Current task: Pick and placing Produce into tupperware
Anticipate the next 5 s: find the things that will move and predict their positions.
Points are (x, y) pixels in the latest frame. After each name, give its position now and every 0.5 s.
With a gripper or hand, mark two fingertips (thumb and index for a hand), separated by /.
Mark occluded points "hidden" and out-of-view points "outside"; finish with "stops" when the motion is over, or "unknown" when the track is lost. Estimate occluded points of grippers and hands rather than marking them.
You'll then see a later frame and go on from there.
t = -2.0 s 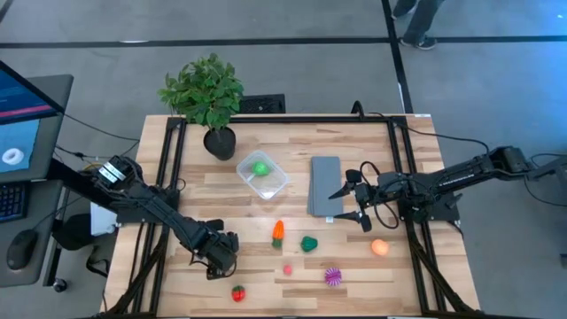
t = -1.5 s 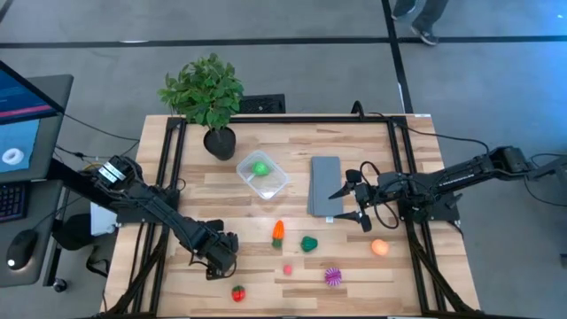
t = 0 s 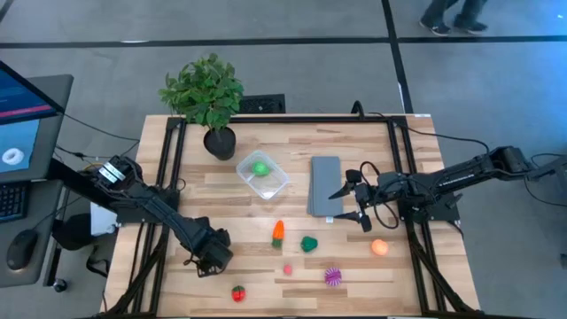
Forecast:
human hand: outside outside outside outside outside outside (491, 36)/(481, 43) (520, 89)/(509, 99) (494, 139)/(484, 147) (493, 169)/(481, 174) (521, 244)/(501, 236)
robot's left gripper: (205, 243)/(207, 258) (208, 241)/(210, 256) (210, 241)/(212, 256) (210, 244)/(211, 253) (211, 244)/(212, 252) (221, 231)/(222, 239) (239, 208)/(240, 217) (256, 182)/(256, 190) (262, 166)/(263, 173) (263, 161)/(264, 169) (262, 158)/(263, 170)

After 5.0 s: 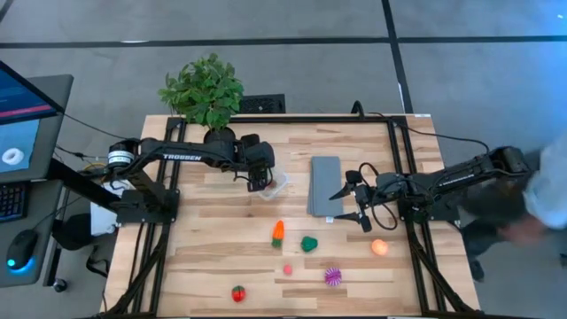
human hand: (521, 244)/(501, 236) (549, 307)/(535, 307) outside (540, 228)/(529, 222) outside outside outside (556, 119)/(548, 116) (556, 142)/(547, 139) outside outside
robot's left gripper: (262, 158)/(263, 170) (260, 164)/(261, 176) (247, 179)/(248, 192) (243, 218)/(243, 232) (236, 252)/(238, 267) (236, 273)/(239, 288) (237, 280)/(240, 294) (232, 281)/(237, 297) (228, 283)/(240, 293) (233, 290)/(247, 296) (235, 291)/(249, 296)

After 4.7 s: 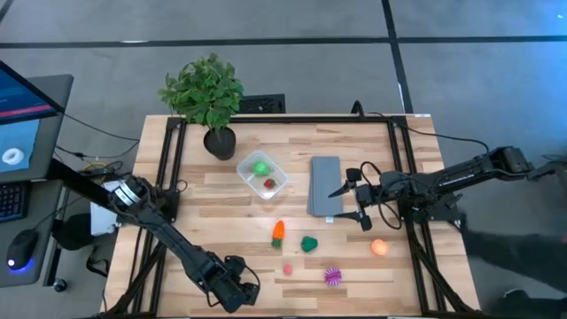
human hand: outside (558, 245)/(554, 254) (520, 269)/(512, 276) (502, 253)/(494, 260) (494, 198)/(486, 204) (480, 82)/(473, 86) (446, 39)/(436, 46) (533, 10)/(526, 15) outside outside outside

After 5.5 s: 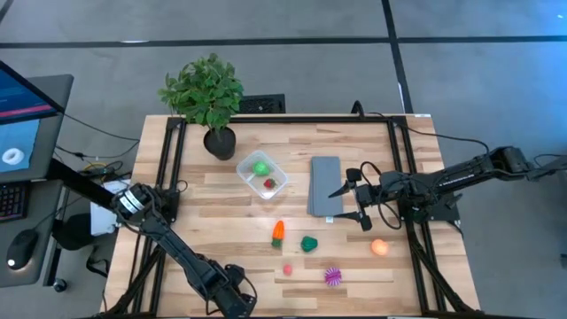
robot's left gripper: (229, 302)/(243, 310) (230, 300)/(243, 307) (232, 300)/(243, 306) (232, 299)/(242, 304) (234, 294)/(244, 300) (235, 277)/(245, 284) (243, 243)/(252, 252) (254, 199)/(262, 209) (254, 171)/(262, 180) (259, 159)/(266, 168) (261, 163)/(267, 172)

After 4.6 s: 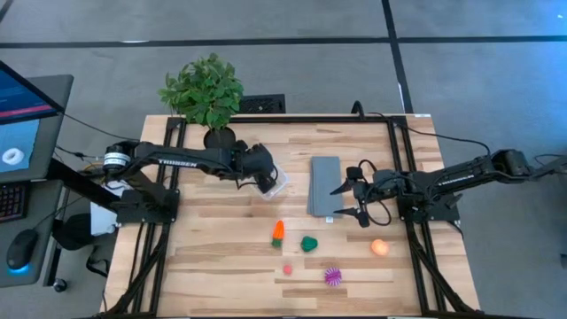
robot's left gripper: (260, 160)/(267, 169) (262, 164)/(269, 172) (265, 165)/(271, 173) (265, 166)/(271, 174) (262, 164)/(271, 177) (264, 166)/(273, 180) (257, 186)/(267, 201) (255, 203)/(267, 217) (257, 207)/(271, 218) (269, 223)/(283, 231) (269, 224)/(284, 232)

